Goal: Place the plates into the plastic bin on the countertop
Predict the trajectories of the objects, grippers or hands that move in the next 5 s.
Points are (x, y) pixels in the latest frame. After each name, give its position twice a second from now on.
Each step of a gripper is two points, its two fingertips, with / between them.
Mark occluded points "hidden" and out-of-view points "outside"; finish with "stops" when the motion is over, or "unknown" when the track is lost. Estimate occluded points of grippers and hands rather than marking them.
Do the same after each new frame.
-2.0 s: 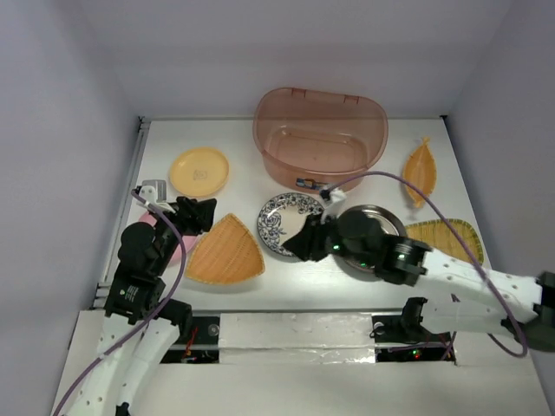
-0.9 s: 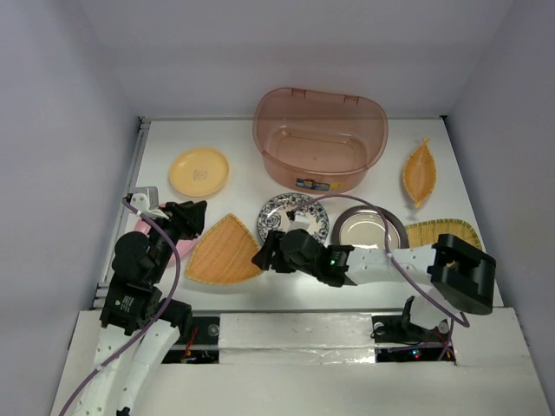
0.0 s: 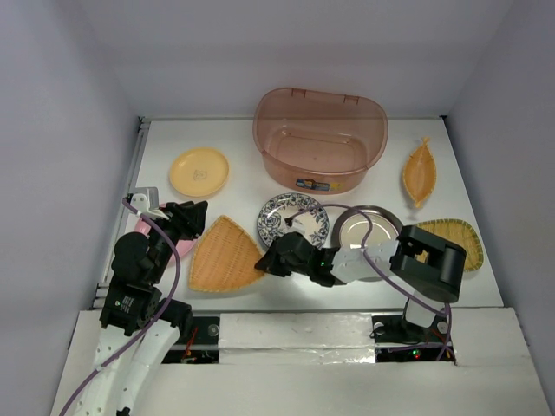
triangular woven plate: (225, 257) (251, 213) (318, 101) (310, 116) (306, 139) (306, 151) stops
pink round plate: (166, 233) (166, 233) (166, 233) (166, 233) (166, 233) (166, 233) (166, 233) (166, 233) (169, 236) (200, 218) (270, 112)
robot's left gripper: (194, 201)/(206, 200) (190, 201)/(202, 200) (188, 202)/(201, 201) (189, 203)/(203, 202) (189, 203)/(203, 202) (189, 203)/(203, 202) (191, 202)/(195, 202) (185, 203)/(191, 202) (184, 203)/(193, 202) (183, 203)/(192, 202) (178, 203)/(187, 202)
robot's right gripper: (257, 263)/(257, 263) (288, 224)/(289, 224) (347, 123)/(348, 123) (333, 133)/(334, 134) (329, 151)/(330, 152) (326, 143)/(345, 149) (282, 144)/(282, 144) (203, 218)/(212, 216) (197, 229)/(203, 228) (217, 224)/(217, 224) (307, 117)/(307, 117)

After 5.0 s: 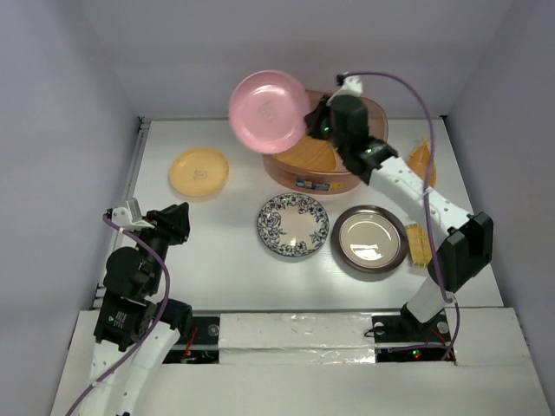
pink round plate: (270, 112) (316, 127) (308, 143) (309, 148) stops
blue floral plate: (293, 224) (293, 224) (293, 224) (293, 224) (293, 224) (293, 224) (294, 224) (282, 230) (264, 234) (266, 209) (290, 161)
robot's left gripper: (178, 203)/(187, 202) (186, 203)/(195, 201) (202, 207)/(214, 205) (235, 226)/(248, 223) (249, 233)/(264, 230) (258, 232)/(270, 229) (262, 228)/(267, 226) (251, 229)/(253, 228) (234, 231)/(236, 230) (231, 210)/(233, 209) (252, 154)/(254, 153)
robot's right gripper: (307, 117)/(307, 117) (347, 128)/(347, 128) (338, 143)/(338, 143) (336, 135)/(350, 138) (342, 158)/(343, 158) (337, 180)/(339, 180) (335, 181)/(337, 181) (337, 179)/(339, 179) (339, 178)/(342, 178) (344, 178)/(347, 178) (360, 180)/(360, 180)

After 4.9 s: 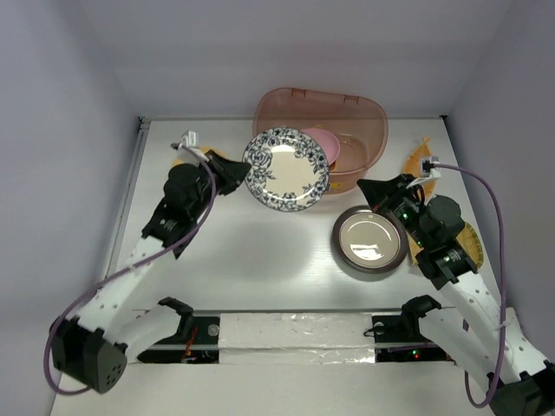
blue floral plate: (285, 169) (309, 128) (313, 133) (308, 141) (305, 146) (304, 146) (304, 146) (304, 146) (304, 146) (304, 146) hidden
metallic-rimmed plate: (369, 238) (369, 238) (369, 238) (369, 238) (369, 238) (369, 238) (369, 238) (369, 238) (361, 243) (330, 231) (315, 162)
robot's left gripper: (247, 164)/(249, 163) (279, 115)/(280, 114) (287, 124)/(289, 123) (279, 130)/(286, 127) (278, 112)/(302, 109) (311, 175)/(312, 175) (328, 229)/(342, 231) (336, 234)/(347, 234) (335, 235)/(338, 235) (300, 221)/(303, 220) (279, 156)/(282, 155)
robot's right gripper: (358, 180)/(358, 180) (361, 184)/(361, 184) (361, 185)/(361, 185) (360, 185)/(360, 185) (364, 184)/(364, 184) (372, 185)/(372, 185) (373, 189)/(374, 189) (372, 191)/(373, 191) (371, 191)/(372, 191) (377, 191)/(378, 191) (380, 191)/(380, 191)

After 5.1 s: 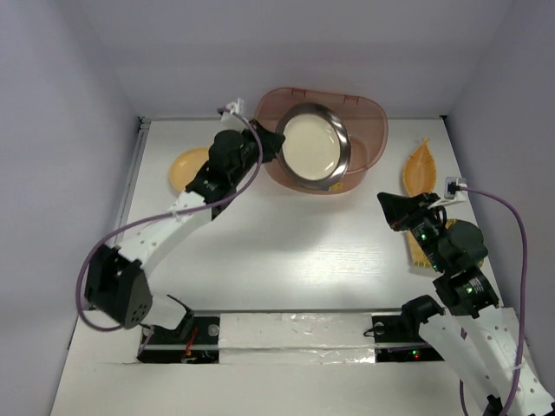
metallic-rimmed plate: (313, 146) (311, 129) (308, 144) (306, 146) stops
yellow round plate: (199, 172) (199, 172) (199, 172) (199, 172) (199, 172) (199, 172) (200, 172) (195, 134) (275, 99) (311, 120) (309, 141)
robot's left gripper: (280, 136)/(283, 135) (288, 123)/(290, 122) (281, 128)/(291, 125) (263, 119)/(278, 115) (180, 185)/(187, 177) (182, 196)/(190, 183) (185, 195)/(186, 193) (173, 171)/(174, 170) (248, 109)/(250, 107) (286, 122)/(288, 121) (275, 140)/(286, 137)
robot's right gripper: (379, 192)/(380, 192) (378, 194)/(379, 194) (375, 194)/(376, 194) (376, 194)/(376, 194) (365, 199)/(366, 199) (352, 204)/(356, 204) (353, 202)/(357, 202) (357, 201)/(357, 201) (359, 201)/(359, 201) (374, 201)/(374, 201) (380, 196)/(380, 196)

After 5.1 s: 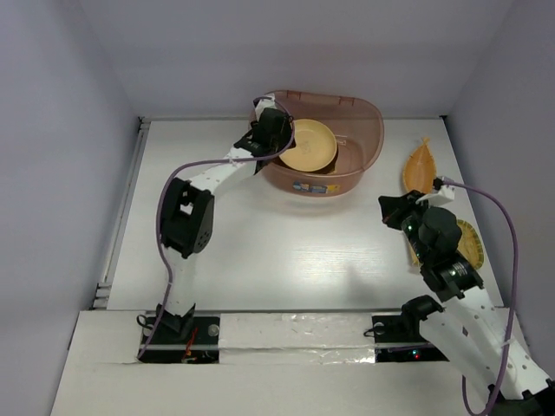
leaf-shaped woven plate: (420, 173) (420, 173) (420, 173) (420, 173) (421, 173) (423, 172) (411, 128) (343, 115) (308, 135) (304, 144) (304, 144)
robot's left gripper: (273, 141)/(289, 137) (284, 150)/(286, 150) (292, 227)/(299, 230) (281, 228)/(290, 232) (278, 227)/(287, 231) (273, 225)/(282, 228) (270, 225)/(280, 228) (264, 223)/(274, 225) (264, 224)/(274, 226) (269, 226)/(277, 228) (324, 236)/(326, 237)
robot's right gripper: (381, 196)/(381, 196) (399, 182)/(399, 182) (433, 187)/(435, 190) (426, 189)/(433, 199) (420, 194)/(427, 204) (420, 193)/(420, 193) (437, 154)/(438, 154) (344, 141)/(345, 142) (313, 157)/(316, 158) (315, 146)/(330, 151) (395, 141)/(395, 141)

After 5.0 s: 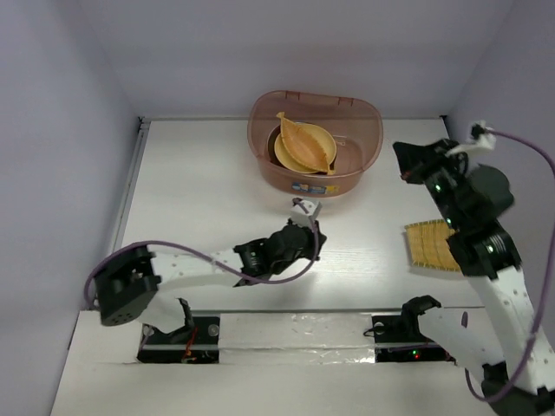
green-edged bamboo tray: (444, 244) (444, 244) (445, 244) (444, 244) (415, 245) (381, 247) (351, 250) (342, 253) (341, 257) (340, 255) (336, 248)
robot's left gripper: (325, 236)/(326, 237) (384, 245)/(398, 250) (402, 243)/(416, 243) (410, 231)/(412, 231) (383, 238)/(385, 238) (353, 229)/(354, 229) (322, 229)/(324, 229) (308, 238)/(310, 238) (302, 251)/(311, 249) (316, 250)/(317, 249) (310, 235)/(312, 234)
robot's right gripper: (395, 141)/(395, 141) (411, 192)/(411, 192) (396, 204)/(397, 204) (391, 205)/(391, 205) (393, 203)/(394, 203) (390, 204)/(390, 204) (366, 215)/(380, 219) (356, 227)/(372, 240) (357, 222)/(372, 238) (357, 221)/(371, 235) (399, 201)/(399, 201)

